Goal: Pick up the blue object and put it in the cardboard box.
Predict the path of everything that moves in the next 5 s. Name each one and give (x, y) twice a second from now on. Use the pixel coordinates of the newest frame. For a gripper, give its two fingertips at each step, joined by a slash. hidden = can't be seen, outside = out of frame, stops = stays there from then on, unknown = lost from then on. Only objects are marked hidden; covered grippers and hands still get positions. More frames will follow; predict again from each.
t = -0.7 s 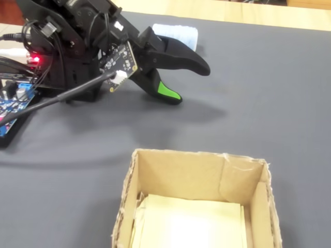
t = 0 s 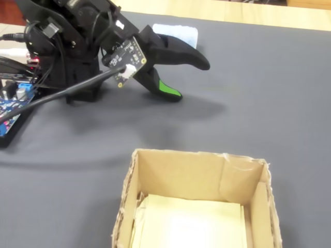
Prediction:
light blue foam roll: (175, 38) (175, 38) (175, 38) (175, 38) (175, 38) (186, 36) (220, 26) (260, 16) (267, 57) (219, 111) (200, 154)
black gripper with green pad: (208, 68)/(181, 98) (198, 60)/(183, 70) (187, 53)/(185, 43) (177, 45)/(187, 16) (169, 45)/(175, 16) (182, 47)/(185, 27) (222, 28)/(215, 31) (269, 5)/(250, 32) (284, 49)/(253, 65) (231, 112)/(210, 107) (210, 157)/(195, 144)

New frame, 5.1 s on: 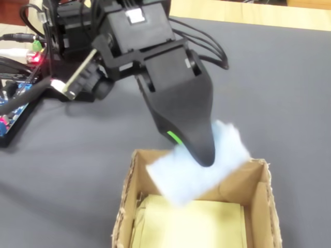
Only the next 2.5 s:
light blue foam roll: (198, 163) (202, 215) (205, 247) stops
black gripper with green pad: (207, 165)/(192, 151) (258, 114)/(232, 124) (286, 58)/(254, 87) (274, 6)/(244, 46) (228, 47)/(199, 77) (210, 64)/(183, 92)

